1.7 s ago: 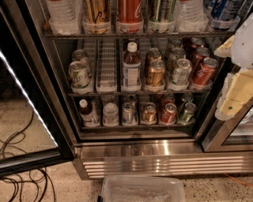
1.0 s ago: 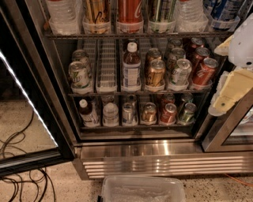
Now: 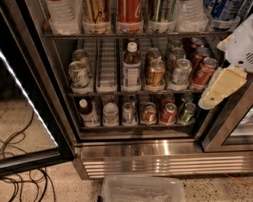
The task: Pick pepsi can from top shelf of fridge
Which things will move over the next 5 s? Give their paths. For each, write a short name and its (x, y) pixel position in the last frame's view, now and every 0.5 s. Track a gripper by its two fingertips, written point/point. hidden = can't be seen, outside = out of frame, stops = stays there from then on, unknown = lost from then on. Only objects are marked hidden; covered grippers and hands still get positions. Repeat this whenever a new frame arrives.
yellow two-finger gripper: (202, 106)/(218, 46) (186, 92)/(211, 33) (179, 83)/(208, 25) (178, 80)/(209, 21) (180, 77)/(225, 21) (186, 77)/(238, 29) (186, 75)/(243, 29) (187, 66)/(244, 25) (193, 49)/(251, 19) (202, 36)/(251, 15) (208, 27)/(251, 14)

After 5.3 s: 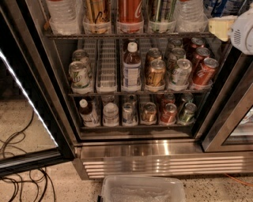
yellow two-finger gripper: (209, 23)/(251, 14) (209, 21)/(251, 12) (213, 19)/(251, 11) (216, 19)/(251, 14) (213, 21)/(251, 18) (212, 18)/(251, 15) (212, 13)/(251, 12) (211, 12)/(249, 12) (210, 11)/(247, 11) (209, 10)/(245, 11) (208, 9)/(243, 10)

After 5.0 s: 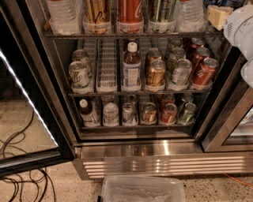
blue pepsi can: (226, 11) (225, 10) (224, 10) (224, 9) (224, 8) (224, 3) (221, 1) (197, 1) (190, 1) (183, 1) (163, 11)
yellow two-finger gripper: (208, 9)/(243, 10) (208, 6)/(240, 8) (209, 4)/(238, 6) (209, 2)/(236, 4) (209, 0)/(236, 2) (211, 0)/(238, 0) (206, 0)/(235, 0) (183, 0)/(215, 0) (174, 0)/(208, 0) (166, 0)/(202, 0) (143, 9)/(182, 3)

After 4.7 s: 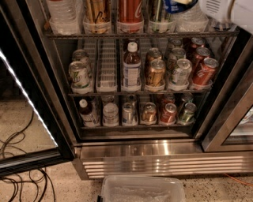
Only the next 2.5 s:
blue pepsi can: (181, 1) (155, 16) (128, 31) (141, 64) (161, 79) (161, 81)
yellow two-finger gripper: (163, 0)/(200, 0) (133, 14)/(173, 4) (104, 28)/(145, 8) (118, 65)/(156, 45) (140, 77)/(177, 63) (140, 78)/(177, 66)

